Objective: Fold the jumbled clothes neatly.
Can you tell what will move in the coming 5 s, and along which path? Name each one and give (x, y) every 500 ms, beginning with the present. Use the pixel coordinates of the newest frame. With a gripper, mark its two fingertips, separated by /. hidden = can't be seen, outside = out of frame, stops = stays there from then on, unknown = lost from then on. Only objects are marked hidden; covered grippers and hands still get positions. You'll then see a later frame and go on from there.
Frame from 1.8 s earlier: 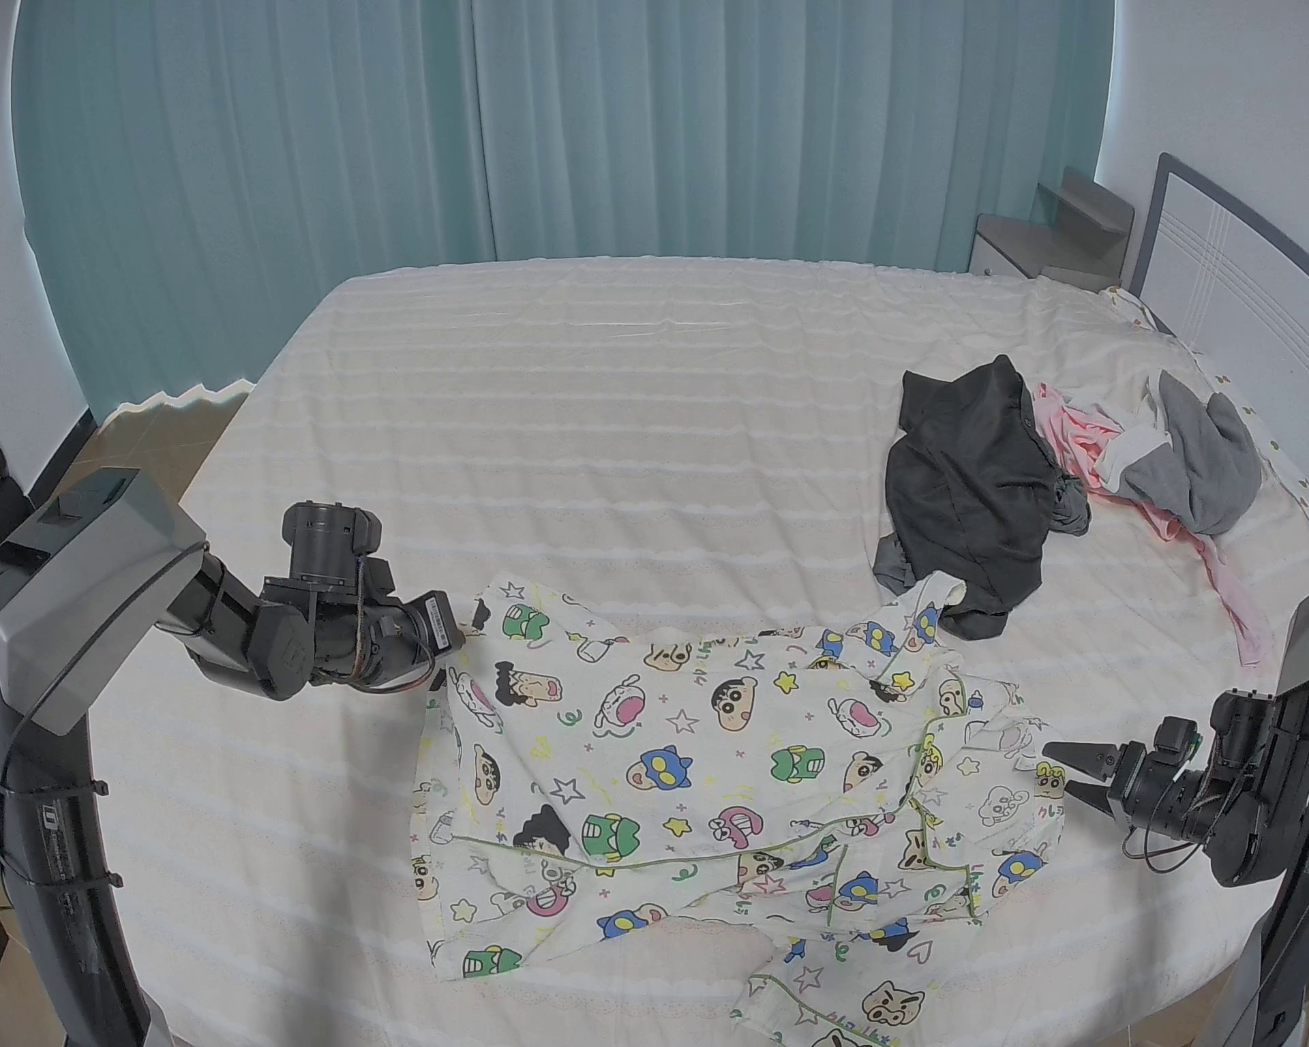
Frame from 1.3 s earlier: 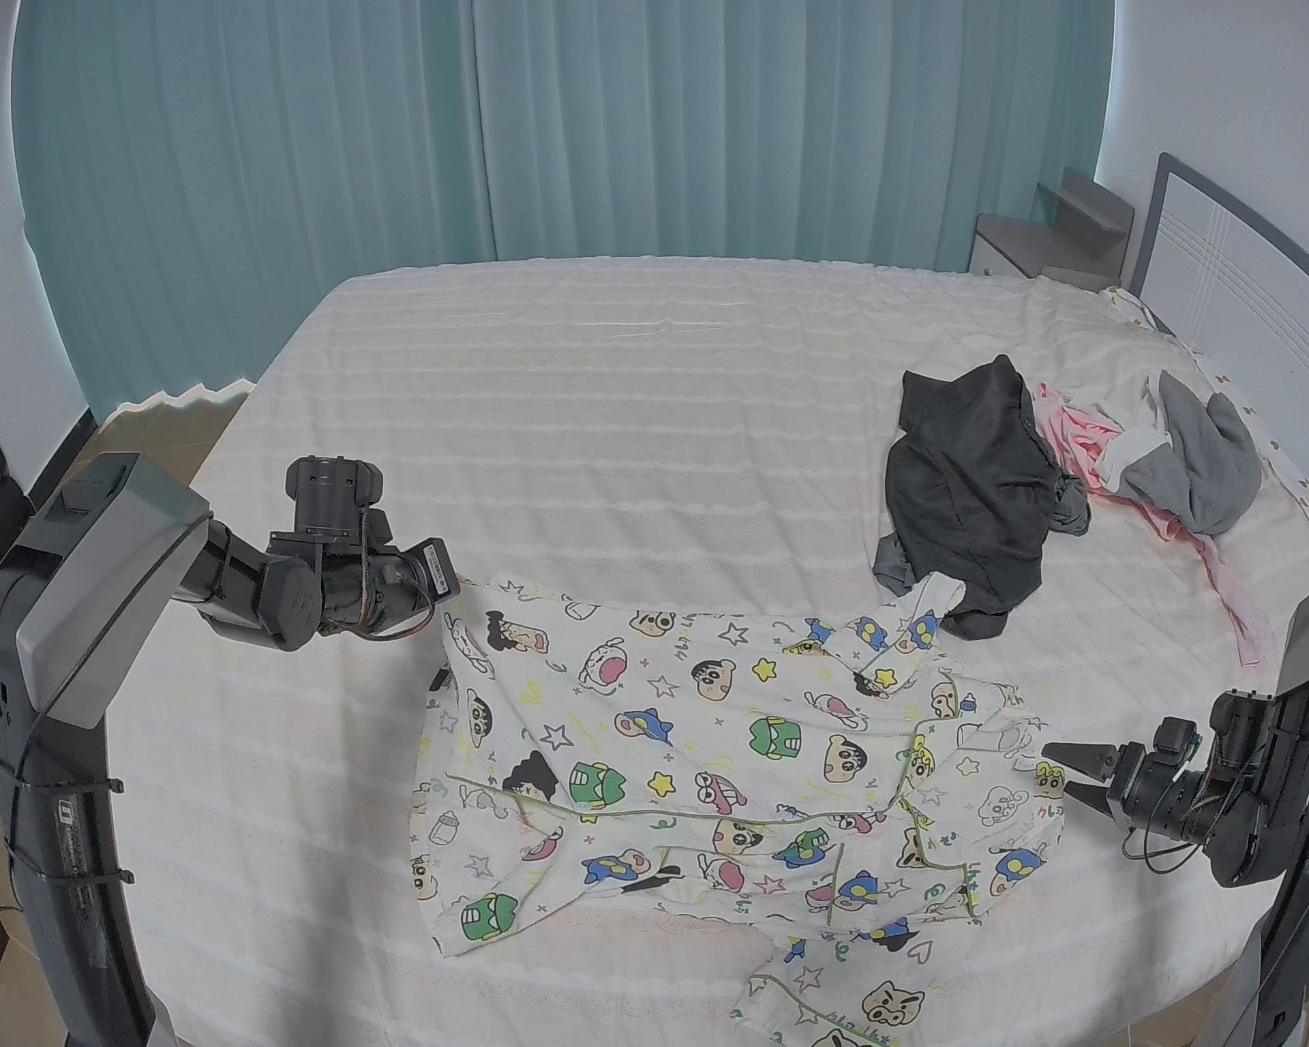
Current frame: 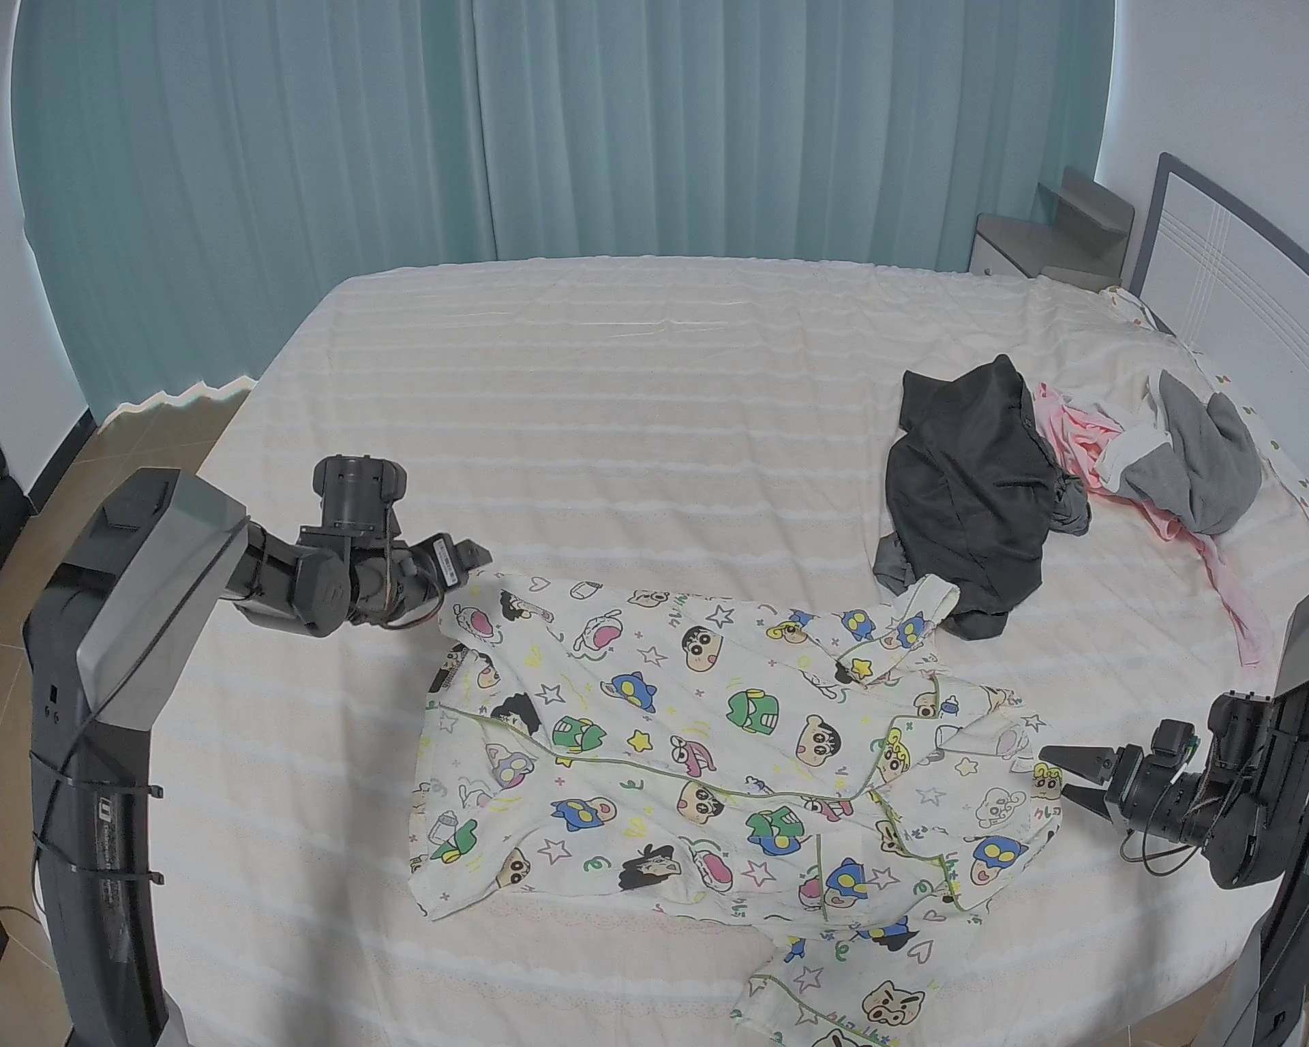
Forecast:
robot's left gripper: (408, 591)/(481, 556) (403, 782)/(477, 721) (399, 852)/(466, 783) (404, 884)/(475, 825) (410, 880)/(479, 817) (456, 837)/(461, 831) (437, 780)/(440, 776) (404, 849)/(451, 793) (405, 873)/(468, 801) (442, 860)/(484, 813) (441, 788)/(444, 784)

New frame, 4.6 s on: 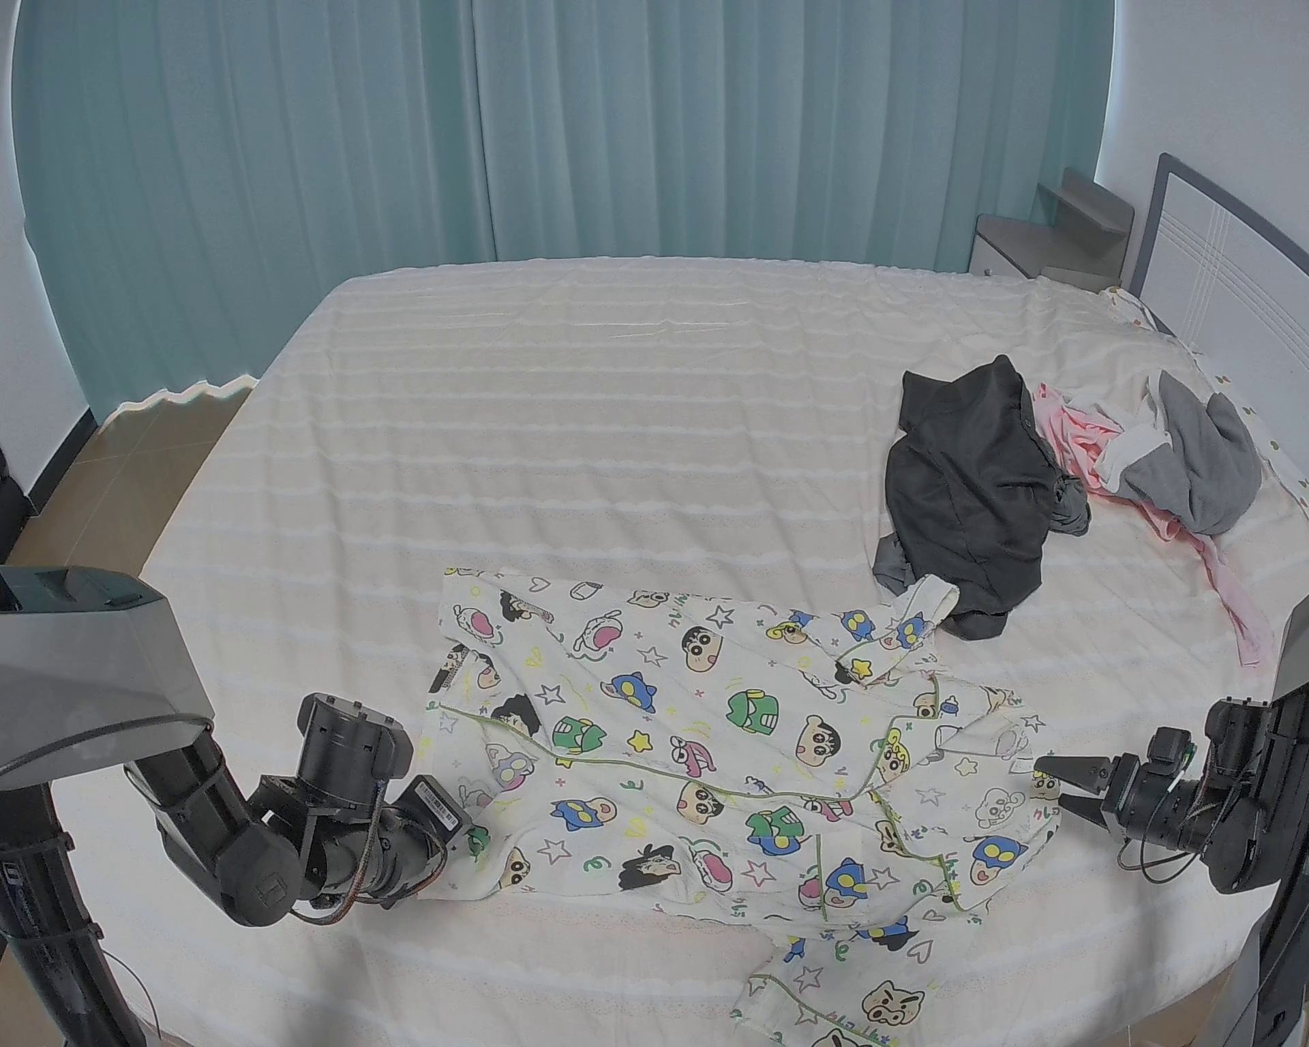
white cartoon-print pajama shirt: (740, 771) (740, 771) (740, 771) (740, 771) (741, 770) (741, 768) (739, 767) (735, 768) (734, 769) (736, 750) (738, 727)
robot's left gripper: (452, 841)/(468, 822) (437, 777)/(439, 773) (404, 859)/(452, 809) (424, 865)/(490, 801) (459, 823)/(461, 820) (434, 759)/(437, 756) (402, 701)/(405, 698) (368, 702)/(371, 700) (374, 704)/(377, 702) (354, 765)/(403, 691) (384, 855)/(439, 786)
robot's right gripper: (1040, 756)/(1063, 791) (1040, 756)/(1063, 790) (1039, 759)/(1063, 792) (1039, 760)/(1063, 792) (1040, 760)/(1064, 792) (1040, 760)/(1064, 792) (1040, 759)/(1064, 792) (1040, 758)/(1064, 791) (1040, 759)/(1064, 792) (1038, 763)/(1062, 795) (1017, 801)/(1048, 812)

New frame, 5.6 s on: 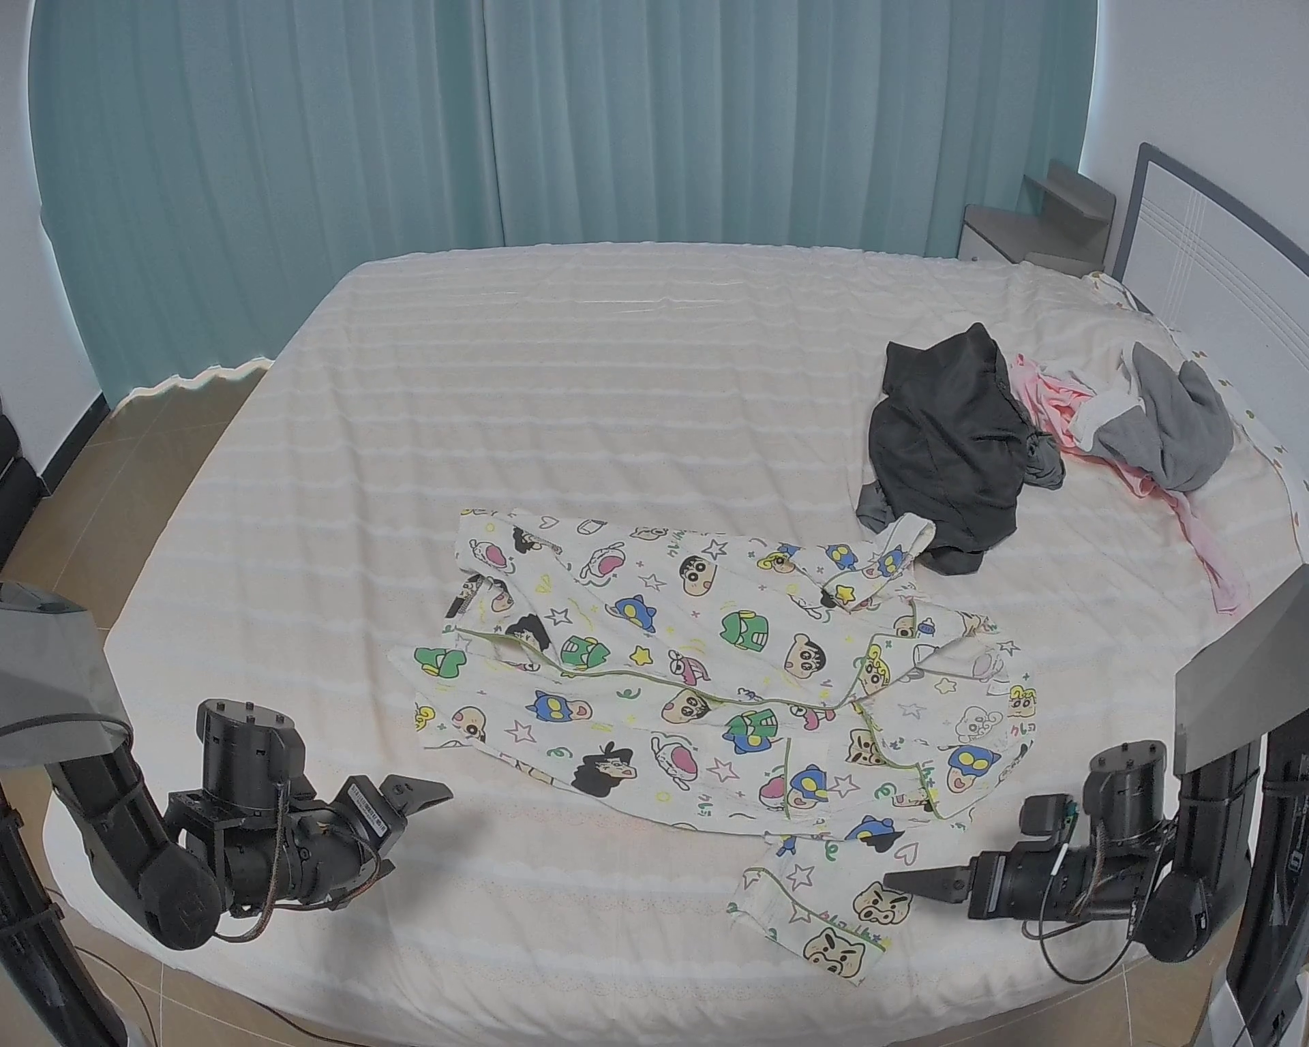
white cartoon-print pajama shirt: (740, 699) (740, 699) (740, 699) (742, 697) (744, 693) (750, 687) (760, 677) (760, 667) stops
robot's left gripper: (391, 860)/(444, 791) (393, 871)/(446, 803) (392, 874)/(445, 806) (392, 878)/(445, 811) (391, 880)/(445, 813) (391, 881)/(445, 814) (401, 877)/(457, 812) (443, 841)/(516, 791) (458, 817)/(554, 824) (455, 752)/(554, 761) (457, 687)/(547, 669)
robot's right gripper: (887, 872)/(942, 873) (839, 920)/(910, 910) (809, 944)/(880, 928) (857, 943)/(862, 942) (902, 925)/(906, 925) (966, 891)/(969, 890) (1023, 851)/(1025, 850) (1078, 742)/(1079, 742) (1090, 721)/(1091, 722) (1090, 721)/(1091, 722) (1086, 736)/(1088, 737)

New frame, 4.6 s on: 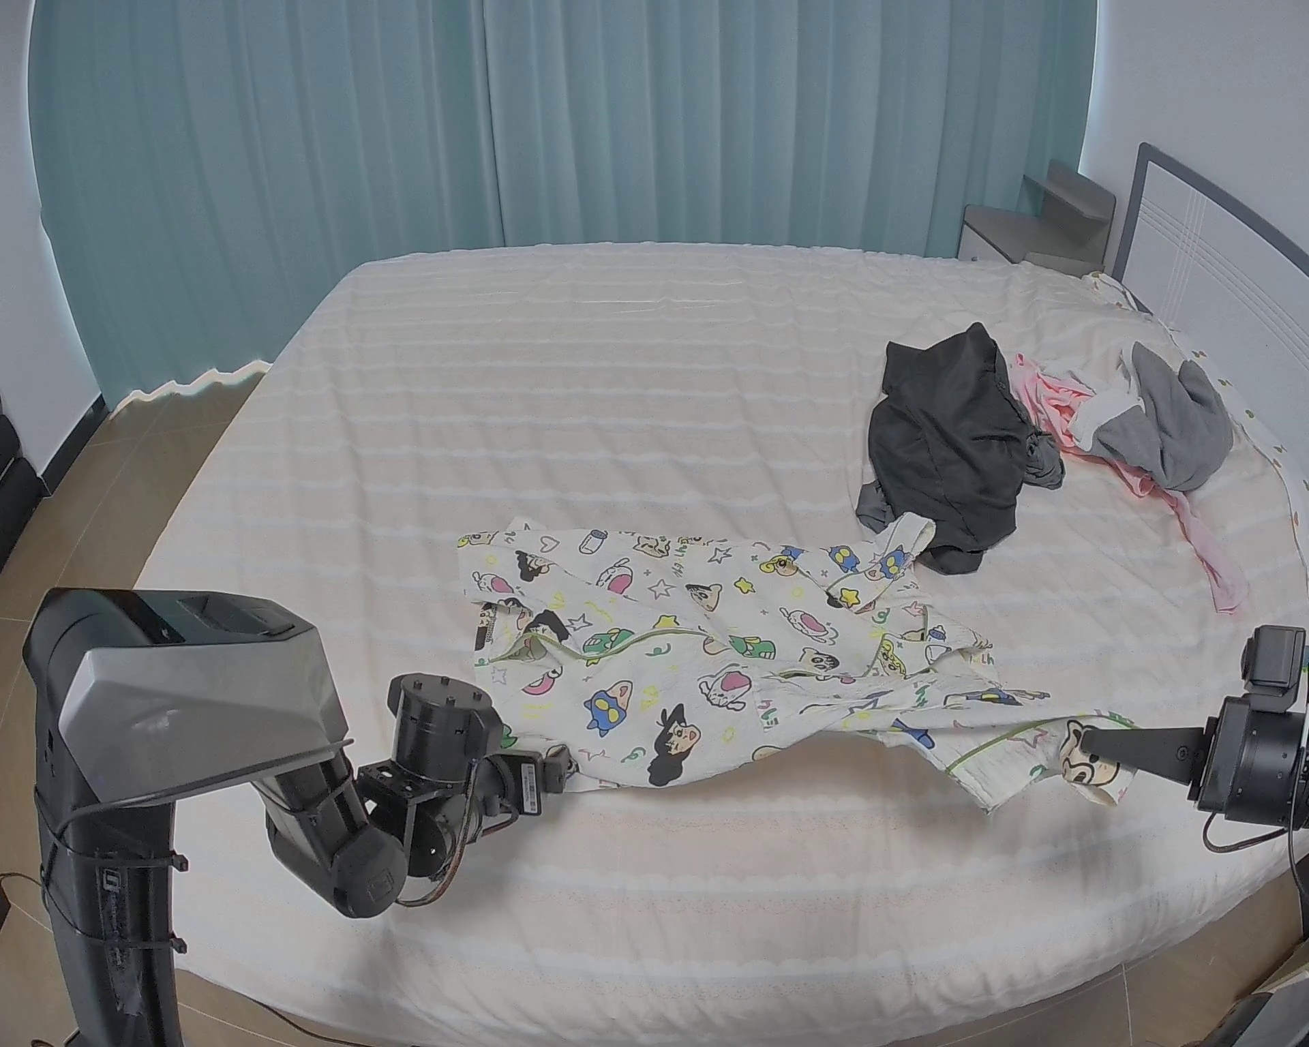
robot's left gripper: (459, 740)/(557, 746) (452, 687)/(541, 667) (437, 708)/(527, 692) (439, 779)/(535, 796) (471, 769)/(566, 789) (517, 775)/(531, 778) (504, 789)/(508, 790) (474, 782)/(478, 783) (479, 784)/(549, 801) (488, 766)/(582, 794) (526, 779)/(530, 780)

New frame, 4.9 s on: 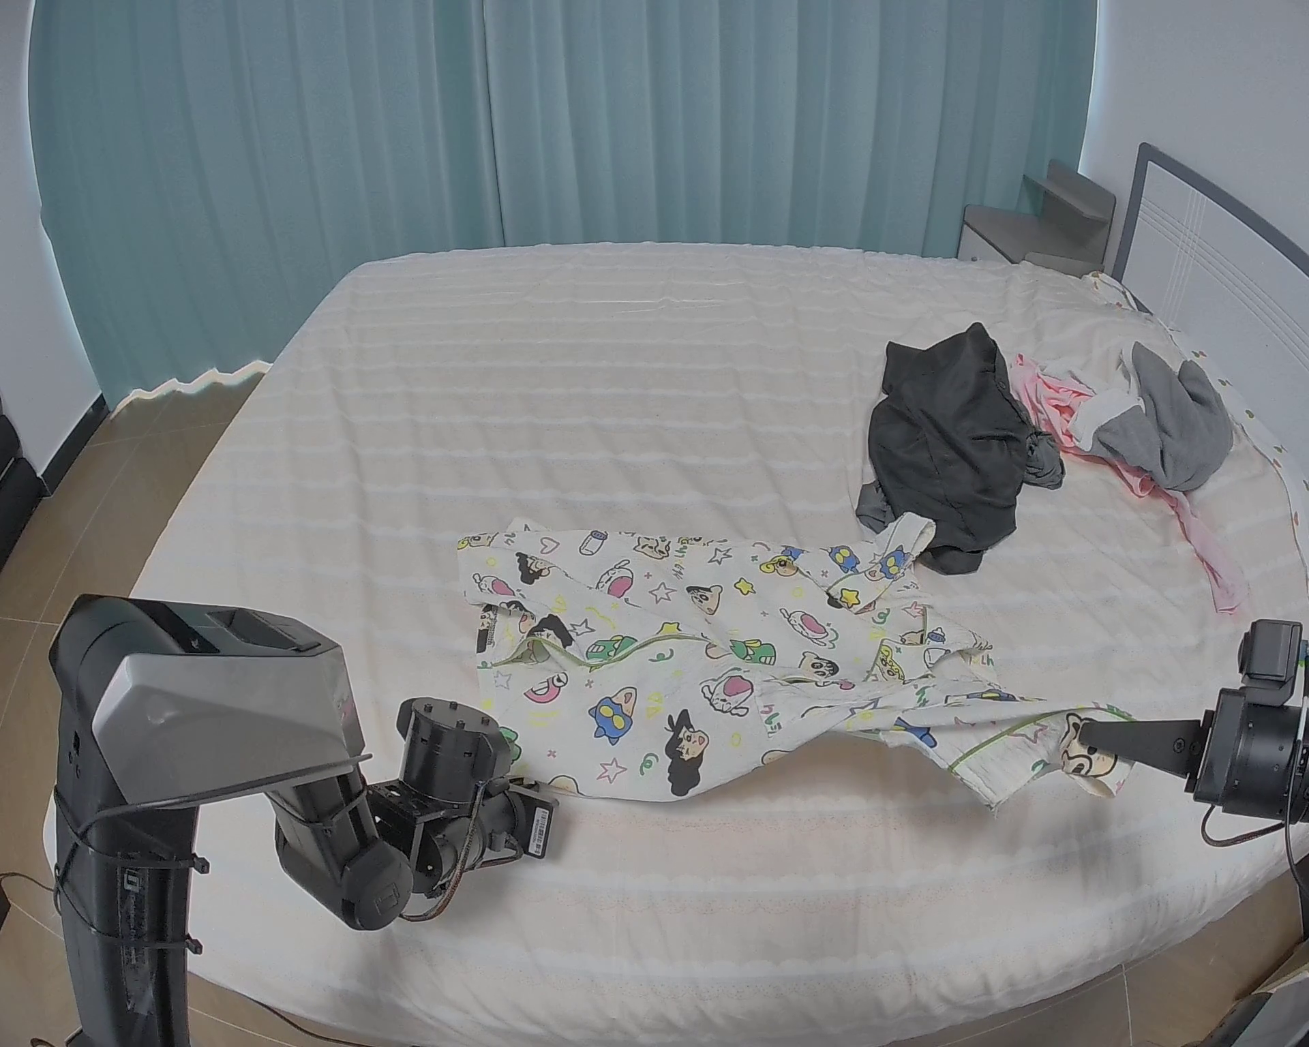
white cartoon-print pajama shirt: (761, 661) (759, 661) (757, 652) (755, 625) (753, 587) (747, 542) (728, 473) (740, 490) (774, 586) (789, 632) (792, 636)
robot's left gripper: (527, 779)/(532, 781) (506, 772)/(510, 773) (484, 727)/(489, 727) (468, 700)/(472, 700) (374, 506)/(377, 503) (321, 414)/(324, 410) (324, 317)/(328, 313) (320, 284)/(323, 280) (306, 418)/(309, 413) (394, 620)/(397, 617) (527, 721)/(614, 673)
robot's right gripper: (1086, 718)/(1088, 719) (1089, 712)/(1091, 714) (1097, 683)/(1098, 685) (1110, 619)/(1112, 621) (1126, 523)/(1127, 527) (1123, 435)/(1124, 440) (1095, 308)/(1097, 313) (1072, 267)/(1074, 272) (1104, 418)/(1105, 423) (1116, 575)/(1117, 578) (1126, 568)/(1127, 571)

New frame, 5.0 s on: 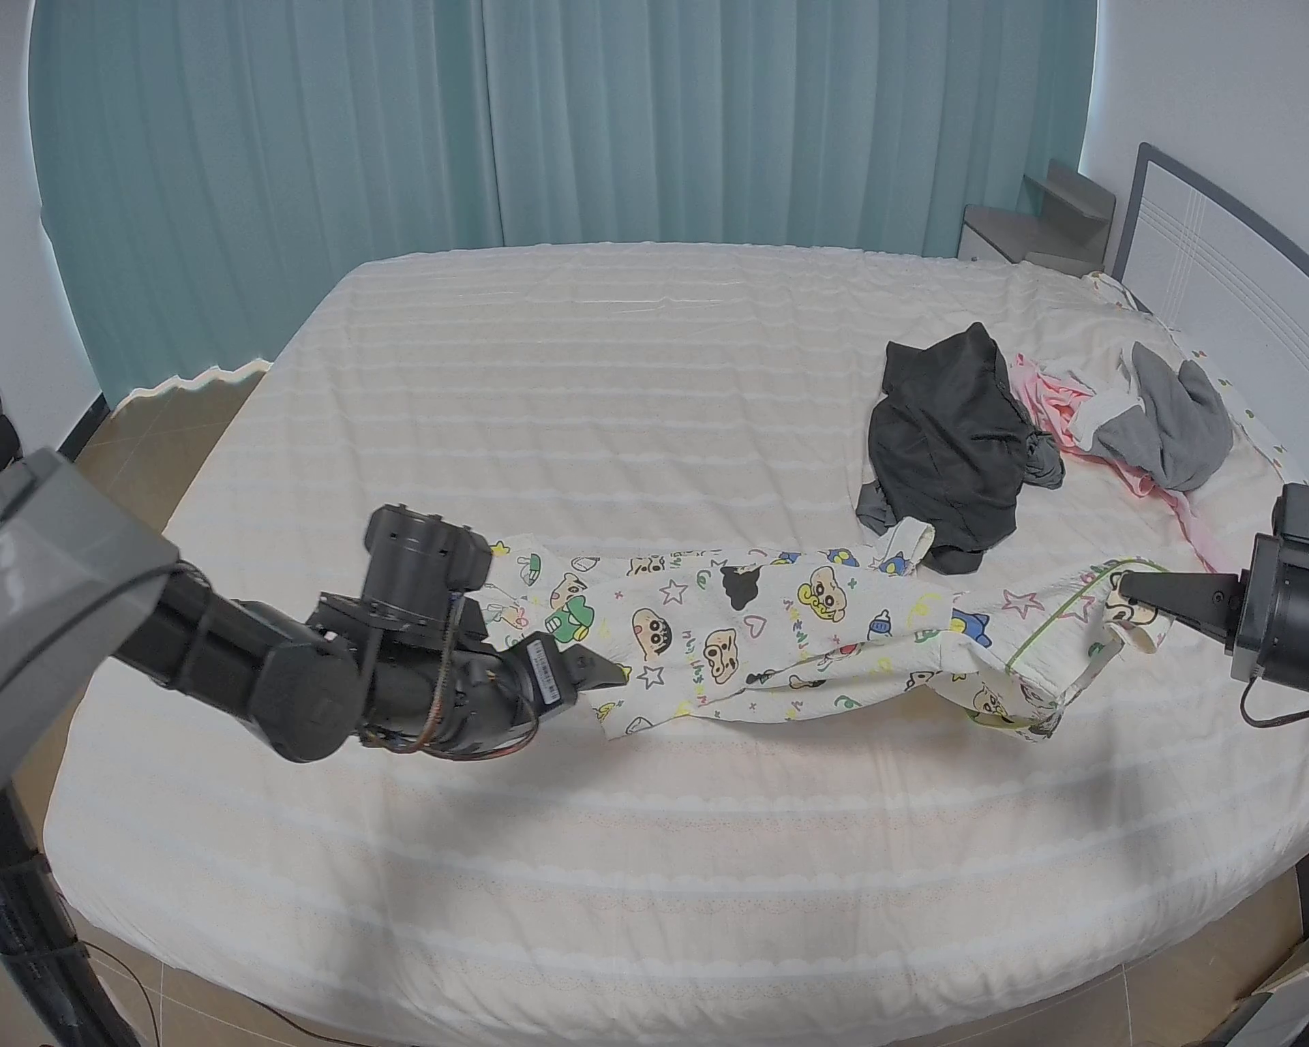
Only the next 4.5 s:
white cartoon-print pajama shirt: (792, 636) (792, 636) (792, 636) (792, 637) (790, 637) (783, 633) (753, 614) (745, 628) (737, 673) (722, 753)
robot's left gripper: (527, 721)/(614, 673) (584, 724)/(672, 679) (589, 723)/(674, 679) (608, 713)/(663, 680) (601, 688)/(605, 686) (516, 564)/(519, 561) (386, 487)/(390, 483) (326, 491)/(330, 486) (319, 624)/(322, 619) (343, 800)/(346, 797)
robot's right gripper: (1126, 568)/(1127, 571) (1130, 572)/(1131, 574) (1128, 572)/(1130, 574) (1125, 574)/(1126, 576) (1126, 578)/(1127, 581) (1128, 578)/(1129, 581) (1135, 595)/(1136, 597) (1141, 629)/(1142, 631) (1111, 776)/(1113, 776) (1059, 935)/(1062, 934)

